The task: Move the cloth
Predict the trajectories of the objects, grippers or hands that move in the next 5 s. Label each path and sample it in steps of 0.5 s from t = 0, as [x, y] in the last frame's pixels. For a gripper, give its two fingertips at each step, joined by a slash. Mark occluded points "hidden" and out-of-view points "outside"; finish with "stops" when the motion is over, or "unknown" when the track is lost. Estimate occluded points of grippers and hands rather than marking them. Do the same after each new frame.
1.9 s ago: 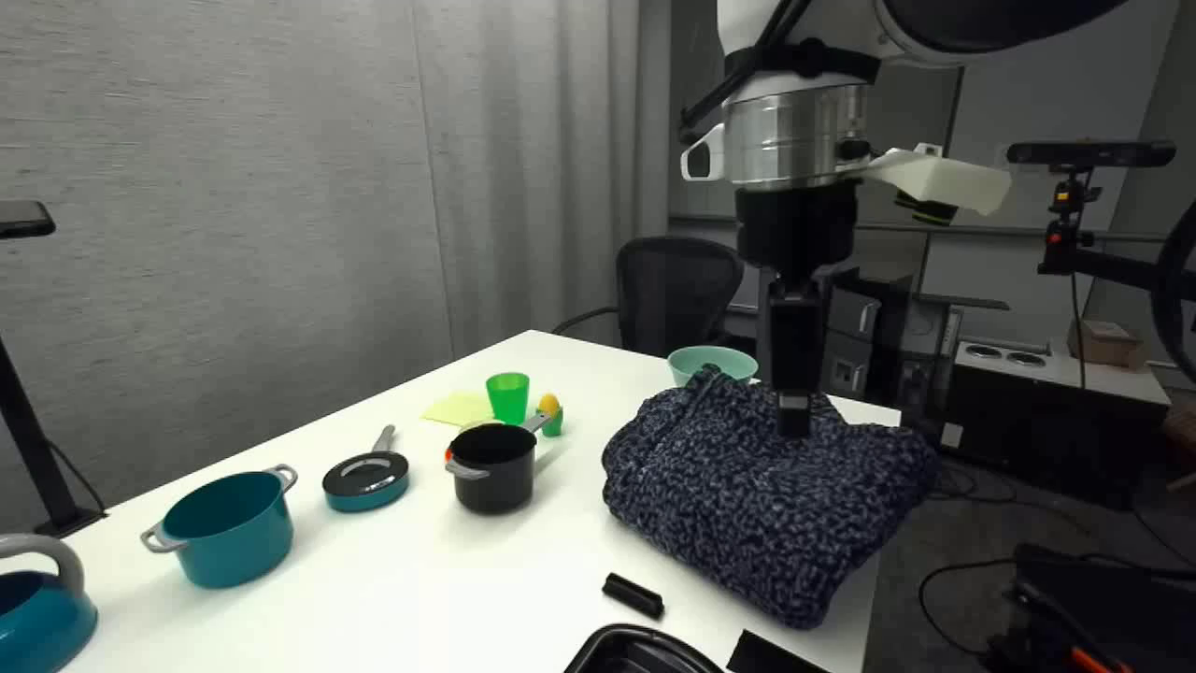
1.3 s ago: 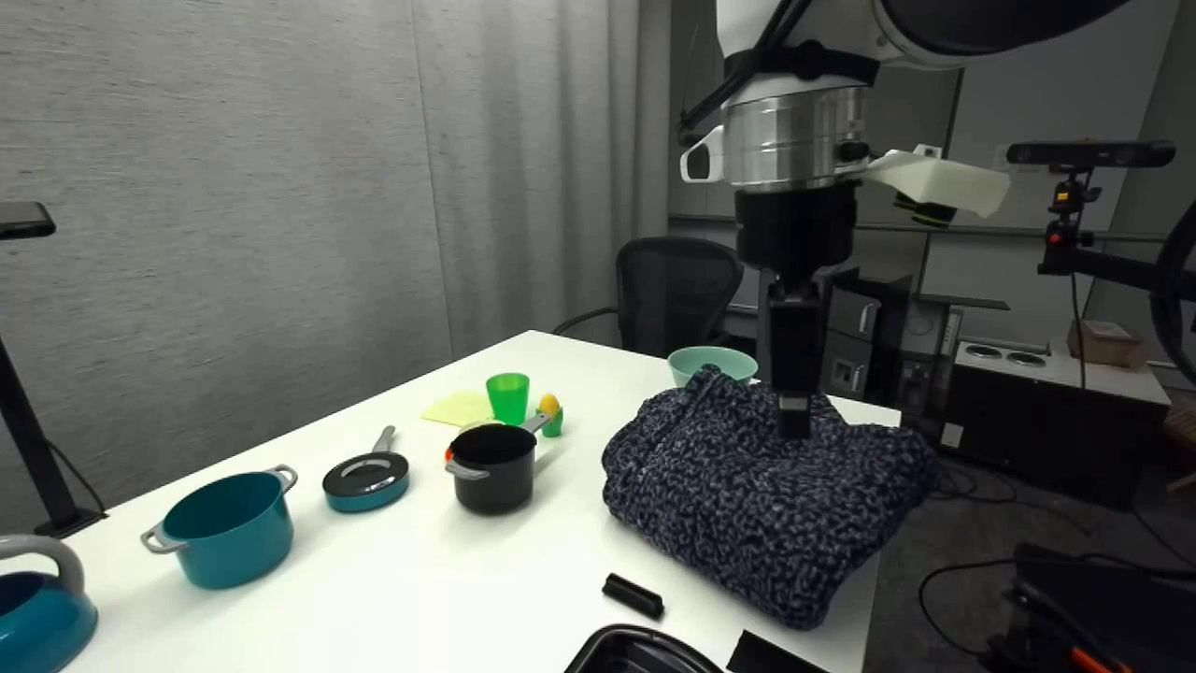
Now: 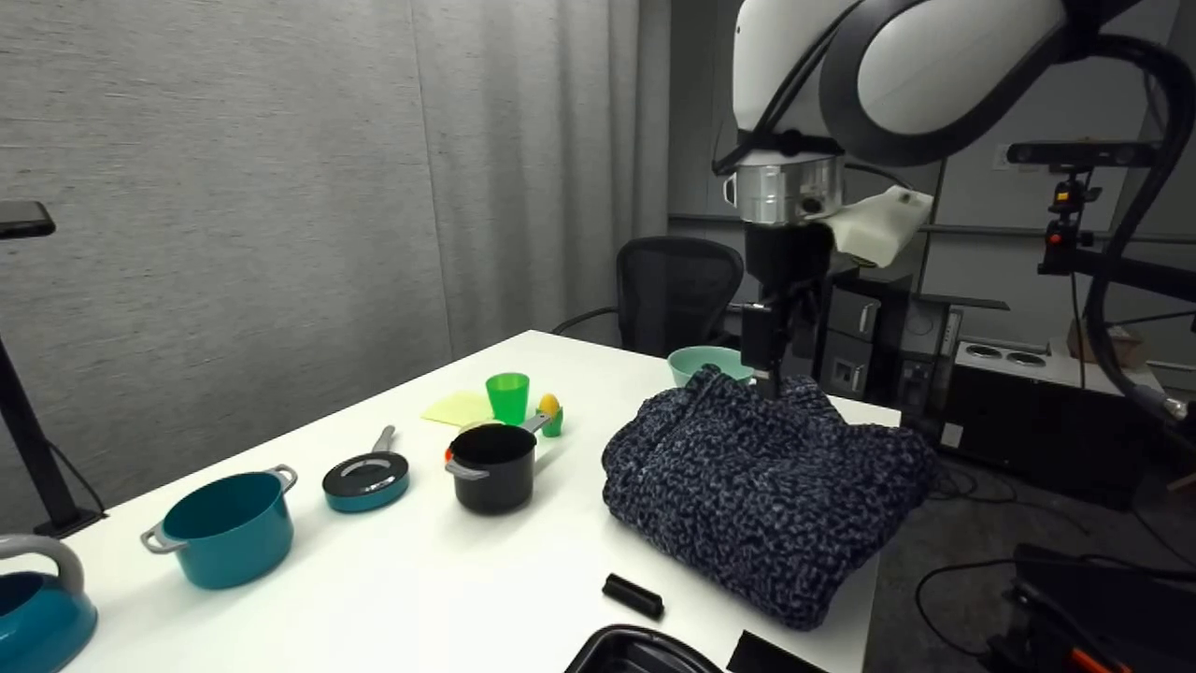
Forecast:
black robot gripper: [766, 400]/[800, 381] [755, 412]/[808, 395] [762, 426]/[815, 407] [770, 448]/[818, 427] [777, 409]/[789, 406] [779, 308]/[790, 307] [757, 329]/[785, 322] [757, 406]/[803, 398] [757, 441]/[794, 430] [748, 391]/[775, 386] [740, 350]/[762, 350]

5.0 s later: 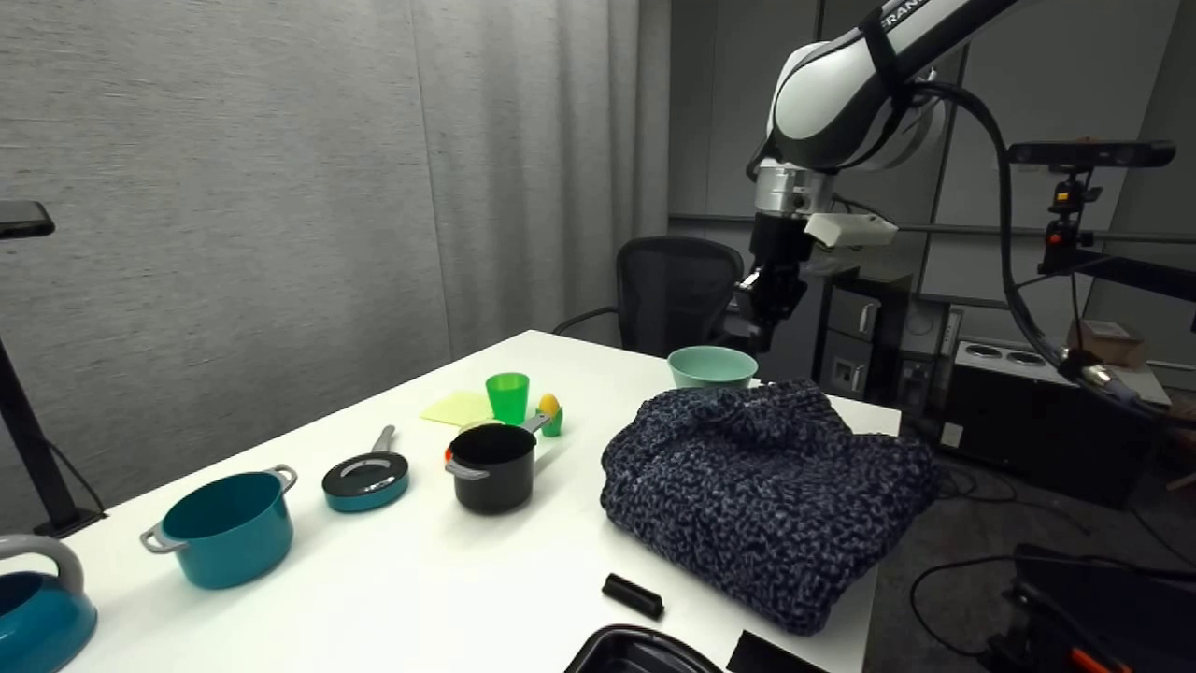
black robot gripper: [740, 350]/[762, 350] [776, 408]/[805, 401] [790, 447]/[832, 436] [800, 435]/[846, 425] [810, 423]/[861, 415] [812, 417]/[870, 409] [798, 428]/[866, 418] [801, 441]/[864, 429] [794, 446]/[845, 438] [803, 454]/[848, 444] [842, 457]/[875, 444]

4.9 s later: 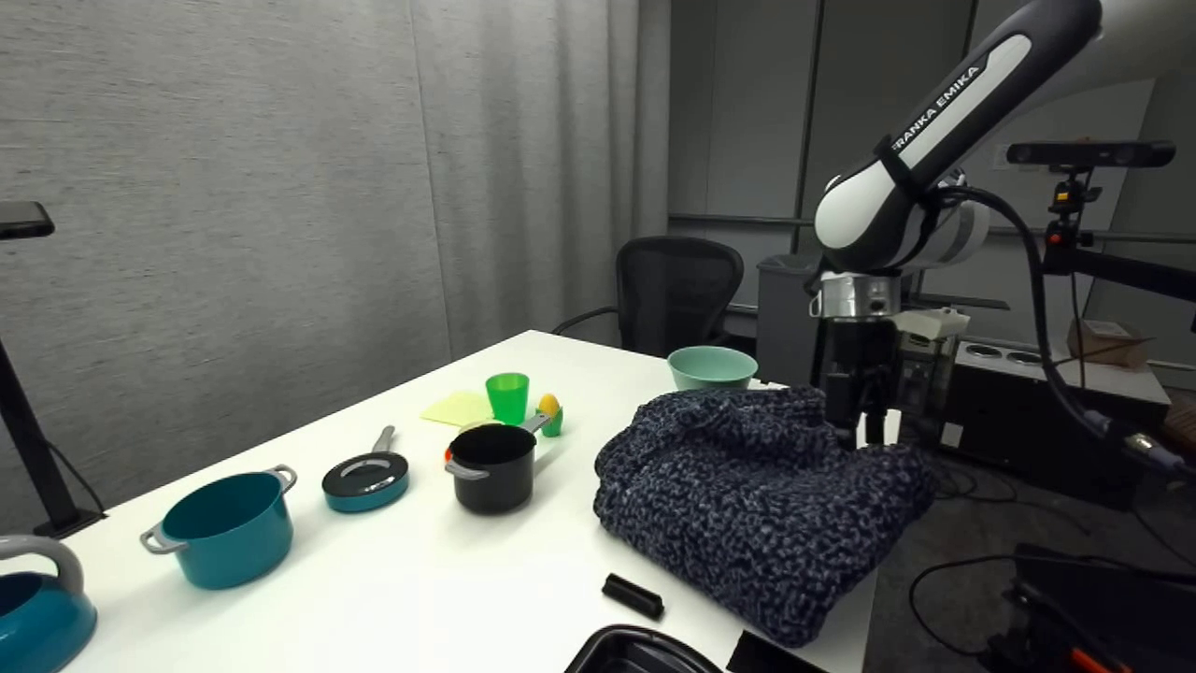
dark blue knitted cloth: [759, 507] [759, 507] [759, 508] [759, 509] [759, 509] [757, 503] [757, 472] [762, 454] [767, 446] [761, 456] [757, 464]
black robot gripper: [843, 460]/[875, 447] [839, 448]/[876, 436] [807, 452]/[847, 446] [787, 458]/[826, 457] [790, 460]/[814, 460] [789, 440]/[800, 440] [777, 368]/[788, 368] [774, 346]/[785, 346] [776, 341]/[787, 341] [769, 343]/[796, 343] [755, 359]/[802, 360]

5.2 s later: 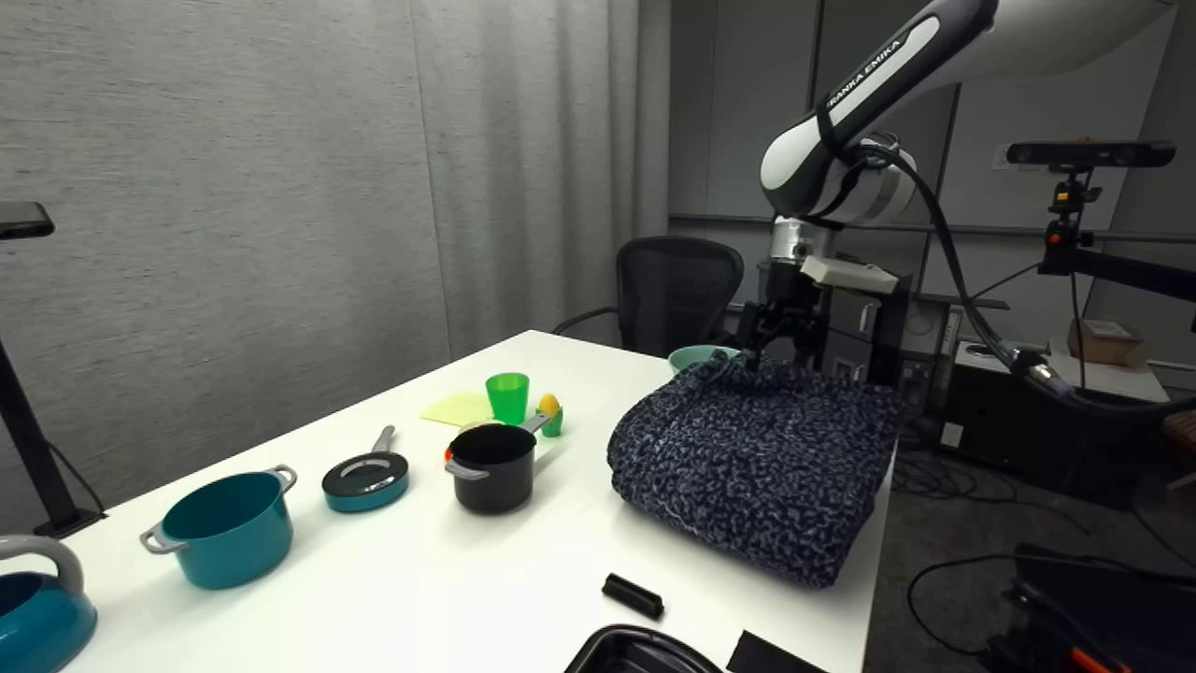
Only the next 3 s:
dark blue knitted cloth: [757, 466] [759, 466] [759, 456] [766, 446] [787, 440] stops
black robot gripper: [749, 368]/[804, 370] [765, 379]/[788, 379] [774, 352]/[787, 352] [795, 338]/[805, 338] [821, 338]/[830, 338] [816, 354]/[840, 354] [774, 337]/[826, 342]

